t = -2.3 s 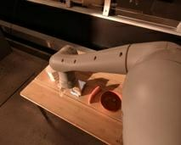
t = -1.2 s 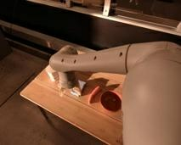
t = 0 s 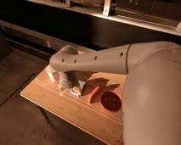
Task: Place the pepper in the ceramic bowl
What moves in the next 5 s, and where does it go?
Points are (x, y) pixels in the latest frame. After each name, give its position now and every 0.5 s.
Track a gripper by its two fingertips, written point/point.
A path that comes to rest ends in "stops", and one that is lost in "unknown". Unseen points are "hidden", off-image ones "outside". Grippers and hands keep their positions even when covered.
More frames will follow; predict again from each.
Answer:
robot's right gripper: (63, 96)/(81, 94) (67, 87)/(84, 89) (71, 82)/(87, 85) (76, 82)/(92, 84) (79, 84)/(94, 87) (80, 86)/(95, 89) (78, 88)/(93, 90) (79, 92)/(95, 94) (84, 94)/(99, 97) (87, 95)/(102, 97) (86, 95)/(101, 96)

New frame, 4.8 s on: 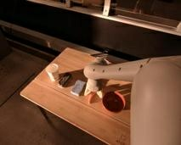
red chili pepper: (94, 94) (93, 94) (91, 95) (91, 92) (94, 91) (100, 94) (107, 99) (114, 102) (114, 101) (111, 101) (110, 100)
robot's right gripper: (86, 95)/(101, 97) (87, 96)/(97, 96) (92, 97)/(93, 97) (92, 94)/(93, 94) (94, 92)/(96, 92) (100, 94)/(102, 95) (109, 100)/(110, 100) (116, 101)/(117, 101) (114, 101)/(116, 101) (108, 100)/(115, 102) (107, 100)/(117, 102)

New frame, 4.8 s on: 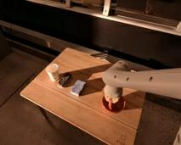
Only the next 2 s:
robot's right gripper: (107, 100)/(117, 102) (106, 100)/(117, 102) (106, 99)/(117, 103) (103, 96)/(118, 100) (100, 94)/(116, 97)

